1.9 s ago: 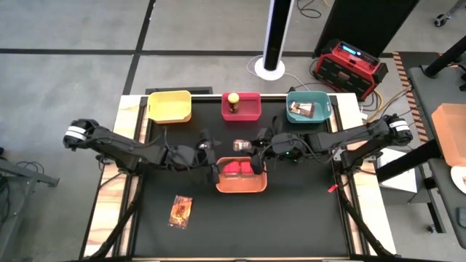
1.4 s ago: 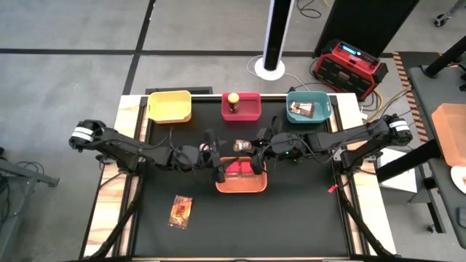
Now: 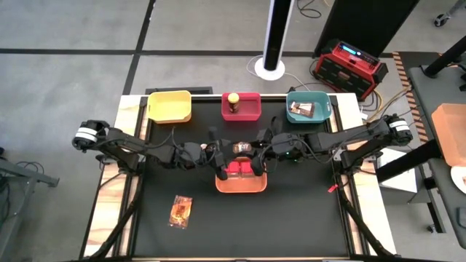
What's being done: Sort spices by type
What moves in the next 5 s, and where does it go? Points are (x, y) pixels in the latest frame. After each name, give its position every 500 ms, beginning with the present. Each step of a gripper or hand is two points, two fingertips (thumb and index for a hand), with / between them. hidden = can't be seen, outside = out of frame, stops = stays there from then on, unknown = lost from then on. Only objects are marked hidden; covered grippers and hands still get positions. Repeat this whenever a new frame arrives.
clear jar of pink salt: (242, 147) (240, 142) (223, 128) (211, 140) (215, 146) (219, 149) (221, 149) (228, 142) (244, 132) (248, 129) (247, 129)
left gripper: (240, 143)/(240, 154) (238, 137)/(240, 147) (219, 124)/(224, 133) (210, 134)/(211, 147) (215, 139)/(215, 153) (220, 142)/(220, 156) (222, 142)/(221, 157) (222, 134)/(222, 152) (228, 125)/(231, 141) (241, 124)/(243, 139) (245, 123)/(248, 136)
right gripper: (245, 141)/(244, 154) (246, 136)/(245, 149) (252, 126)/(250, 141) (237, 128)/(234, 143) (222, 135)/(221, 154) (217, 140)/(217, 158) (219, 142)/(218, 156) (227, 135)/(224, 148) (245, 126)/(239, 136) (250, 123)/(243, 133) (251, 123)/(242, 134)

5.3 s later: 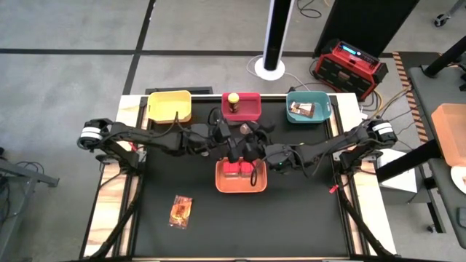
clear jar of pink salt: (247, 129) (243, 124) hidden hidden hidden hidden hidden hidden (185, 110) stops
left gripper: (245, 123)/(248, 135) (243, 120)/(247, 130) (213, 110)/(217, 117) (183, 101)/(188, 105) (177, 104)/(183, 108) (181, 106)/(186, 111) (179, 105)/(189, 112) (176, 103)/(187, 109) (182, 127)/(192, 133) (185, 145)/(195, 151) (187, 148)/(198, 155)
right gripper: (252, 121)/(241, 134) (257, 116)/(240, 131) (256, 114)/(242, 128) (256, 112)/(243, 126) (256, 112)/(243, 125) (256, 113)/(243, 126) (256, 113)/(243, 126) (256, 113)/(243, 126) (269, 125)/(257, 136) (282, 134)/(271, 146) (297, 142)/(285, 148)

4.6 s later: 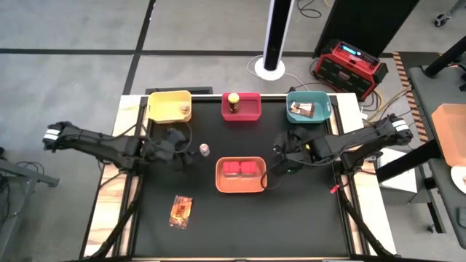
spice jar with yellow lid: (301, 154) (301, 154) (301, 154) (301, 154) (301, 154) (297, 148) (283, 133) (258, 115) (253, 100) (253, 95) (250, 98)
right gripper: (285, 136)/(275, 148) (300, 144)/(288, 148) (306, 149)/(291, 149) (307, 153)/(293, 149) (307, 155)/(295, 149) (302, 150)/(292, 144) (288, 136)/(278, 130) (264, 117)/(254, 113) (259, 102)/(248, 98) (258, 98)/(248, 94) (255, 101)/(245, 97)
human hand: outside outside outside outside outside outside outside outside (296, 259)/(287, 250) (305, 256)/(288, 242) (297, 255)/(283, 240)

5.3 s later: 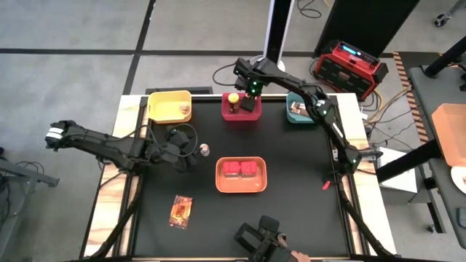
left gripper: (189, 148)/(199, 156) (189, 148)/(199, 156) (189, 148)/(199, 156) (189, 148)/(199, 156) (189, 150)/(199, 158) (191, 151)/(201, 160) (194, 153)/(203, 163) (196, 155)/(206, 165) (194, 158)/(204, 168) (192, 161)/(202, 171) (180, 179)/(193, 184)
right gripper: (253, 103)/(243, 98) (254, 103)/(242, 98) (255, 102)/(241, 98) (258, 100)/(242, 95) (258, 113)/(242, 108) (259, 124)/(246, 125) (260, 134)/(250, 142) (262, 145)/(255, 160) (262, 147)/(256, 164) stops

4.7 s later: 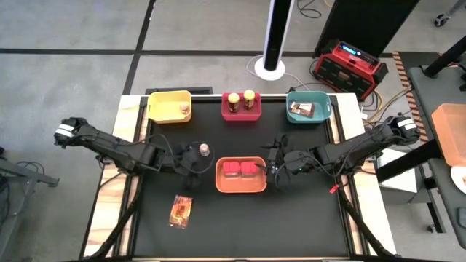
orange spice packet: (181, 212) (181, 212) (181, 212) (181, 212) (185, 212) (191, 200) (201, 167) (204, 141) (210, 141) (216, 143) (224, 146)
left gripper: (191, 162)/(202, 172) (176, 187)/(190, 190) (173, 198)/(189, 199) (175, 205)/(190, 205) (182, 205)/(188, 206) (186, 190)/(191, 192) (193, 158)/(195, 161) (194, 139)/(197, 142) (200, 139)/(203, 142) (206, 140)/(209, 143) (205, 139)/(209, 147)
right gripper: (261, 147)/(256, 164) (261, 148)/(256, 164) (261, 148)/(256, 164) (261, 148)/(256, 164) (261, 148)/(256, 164) (260, 148)/(255, 165) (254, 147)/(247, 164) (240, 145)/(235, 160) (229, 144)/(222, 159) (224, 145)/(218, 160) (230, 145)/(226, 157)

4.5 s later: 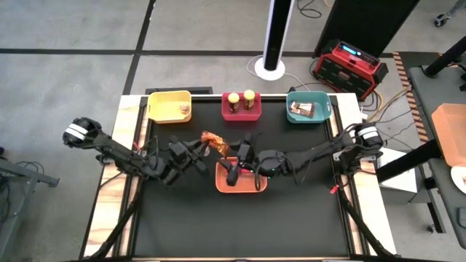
orange spice packet: (216, 143) (224, 146) (233, 148) (242, 150) (256, 139) (259, 136) (259, 136) (259, 137) (259, 138) (265, 142) (275, 155)
left gripper: (206, 140)/(209, 143) (205, 139)/(209, 147) (204, 139)/(209, 150) (203, 138)/(210, 154) (202, 141)/(212, 155) (203, 148)/(213, 162) (191, 156)/(202, 171) (180, 168)/(189, 187) (175, 175)/(186, 193) stops
right gripper: (224, 145)/(218, 160) (230, 145)/(226, 157) (237, 146)/(234, 154) (243, 146)/(242, 151) (260, 137)/(260, 141) (262, 134)/(262, 138) (264, 134)/(264, 138) (264, 135)/(264, 139) (263, 137)/(263, 141) (268, 141)/(268, 145) (278, 153)/(278, 157)

